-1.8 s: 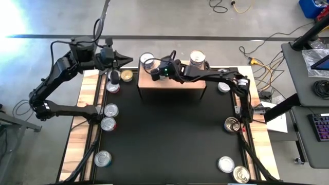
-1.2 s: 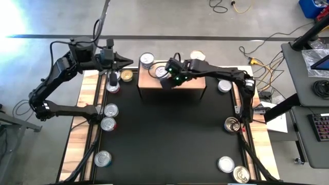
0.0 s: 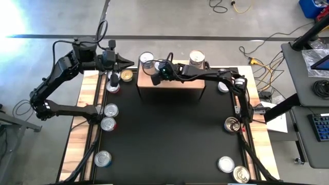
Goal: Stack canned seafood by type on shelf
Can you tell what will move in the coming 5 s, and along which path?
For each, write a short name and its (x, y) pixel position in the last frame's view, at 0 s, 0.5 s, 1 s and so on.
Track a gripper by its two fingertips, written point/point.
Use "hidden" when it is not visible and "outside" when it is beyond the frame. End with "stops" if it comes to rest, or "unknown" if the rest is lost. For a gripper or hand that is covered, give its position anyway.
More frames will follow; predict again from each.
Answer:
short can with teal label: (223, 75) (223, 75) (223, 75) (223, 75) (223, 75) (223, 75) (223, 75) hidden hidden hidden (204, 97)
silver-lidded can: (224, 86) (224, 86) (224, 86) (224, 86) (224, 86) (224, 86) (224, 86) (224, 86) (224, 86) hidden (225, 100)
left gripper: (135, 63)/(134, 64) (135, 63)/(134, 64) (135, 63)/(134, 64) (135, 62)/(135, 64) (137, 58)/(137, 60) (142, 64)/(142, 65) (145, 68)/(144, 69) (144, 68)/(143, 70) (141, 69)/(141, 71) (139, 70)/(138, 71) (137, 69)/(137, 71)
right gripper: (160, 61)/(157, 72) (161, 59)/(157, 70) (162, 58)/(156, 69) (162, 58)/(155, 70) (184, 70)/(175, 84) (202, 80)/(196, 94) (214, 81)/(210, 95) (216, 72)/(215, 85) (217, 71)/(217, 85) (216, 76)/(218, 90) (214, 85)/(218, 98)

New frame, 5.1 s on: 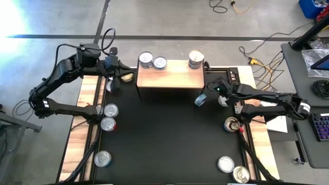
short can with teal label: (200, 100) (182, 113) (165, 123) (149, 132) (135, 137) (125, 141) (122, 143) (122, 144) (130, 136) (132, 128) (134, 121)
left gripper: (137, 69)/(137, 71) (130, 88)/(129, 91) (126, 109)/(123, 114) (127, 133)/(118, 145) (131, 134)/(122, 148) (128, 136)/(119, 150) (124, 138)/(119, 150) (120, 140)/(123, 149) (127, 130)/(131, 138) (133, 125)/(131, 129) (137, 119)/(134, 123)
right gripper: (214, 86)/(218, 99) (203, 102)/(204, 116) (193, 112)/(194, 128) (187, 116)/(189, 132) (193, 118)/(193, 133) (196, 118)/(194, 134) (193, 120)/(193, 136) (185, 125)/(190, 141) (179, 125)/(185, 140) (176, 120)/(177, 134) (165, 121)/(167, 138)

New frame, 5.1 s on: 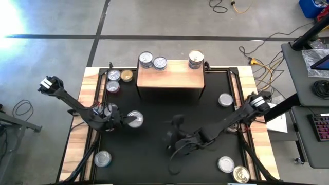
short can with teal label: (135, 119) (136, 118) (137, 115) (138, 116) (138, 117) (138, 118) (139, 117) (140, 118) stops
left gripper: (137, 118)/(134, 121) (139, 116)/(136, 120) (139, 114)/(136, 117) (140, 114)/(137, 117) (140, 115)/(138, 119) (141, 116)/(138, 120) (141, 115)/(138, 119) (143, 116)/(140, 119) (144, 116)/(141, 120) stops
right gripper: (163, 122)/(164, 140) (153, 112)/(151, 131) (143, 109)/(143, 127) (139, 109)/(141, 128) (143, 109)/(142, 128) (144, 109)/(145, 130) (146, 107)/(147, 128) (142, 108)/(144, 130) stops

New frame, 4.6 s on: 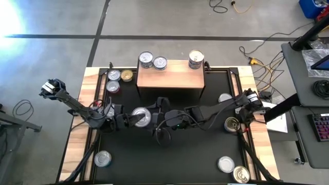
short can with teal label: (141, 117) (142, 119) (142, 121) (144, 123) (143, 120) (147, 113) (157, 104) (155, 97) (147, 91) stops
left gripper: (145, 115)/(142, 119) (146, 117)/(142, 121) (146, 119)/(142, 123) (148, 120)/(145, 124) (149, 120)/(143, 122) (142, 112)/(136, 115) (129, 99)/(126, 104) (122, 94)/(120, 100) (125, 99)/(127, 106) (134, 104)/(137, 111) (142, 108)/(141, 116)
right gripper: (143, 107)/(144, 128) (143, 109)/(145, 131) (142, 110)/(145, 133) (145, 111)/(150, 134) (144, 109)/(148, 132) (147, 99)/(148, 118) (153, 83)/(152, 99) (160, 76)/(155, 86) (166, 83)/(163, 91) (174, 84)/(173, 90) (178, 86)/(178, 90)

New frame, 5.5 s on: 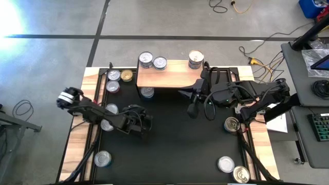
short can with teal label: (147, 92) (147, 92) (147, 92) (147, 92) (147, 91) (146, 90) (147, 101) (148, 120) (148, 121) (150, 125) (151, 126)
left gripper: (140, 107)/(151, 117) (137, 100)/(154, 107) (142, 99)/(154, 107) (142, 98)/(156, 103) (139, 94)/(155, 96) (138, 91)/(154, 91) (140, 99)/(153, 102) (144, 114)/(153, 123) (145, 115)/(149, 127) (148, 117)/(148, 131) (148, 118)/(150, 134)
right gripper: (178, 88)/(178, 91) (179, 89)/(178, 92) (179, 89)/(178, 92) (180, 89)/(180, 92) (181, 88)/(180, 91) (181, 89)/(181, 92) (181, 90)/(181, 93) (177, 95)/(176, 99) (163, 107)/(163, 113) (165, 113)/(164, 121) (168, 124)/(166, 136)

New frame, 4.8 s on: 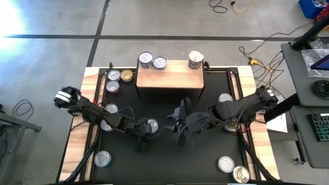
short can with teal label: (152, 126) (151, 126) (154, 128) (157, 130) (158, 131) (158, 131) (156, 132) (155, 132) (155, 132) (153, 132) (148, 130)
left gripper: (149, 119)/(152, 133) (148, 117)/(148, 135) (150, 115)/(148, 132) (151, 114)/(148, 130) (146, 114)/(144, 129) (147, 116)/(145, 130) (153, 121)/(149, 134) (152, 121)/(148, 134) (152, 122)/(148, 134) (149, 121)/(145, 134) (143, 119)/(139, 132)
right gripper: (166, 117)/(164, 126) (169, 131)/(167, 146) (166, 133)/(161, 149) (165, 135)/(155, 152) (170, 137)/(159, 151) (168, 137)/(158, 150) (163, 131)/(151, 144) (162, 131)/(150, 144) (161, 131)/(149, 143) (160, 130)/(149, 143) (157, 129)/(147, 142)

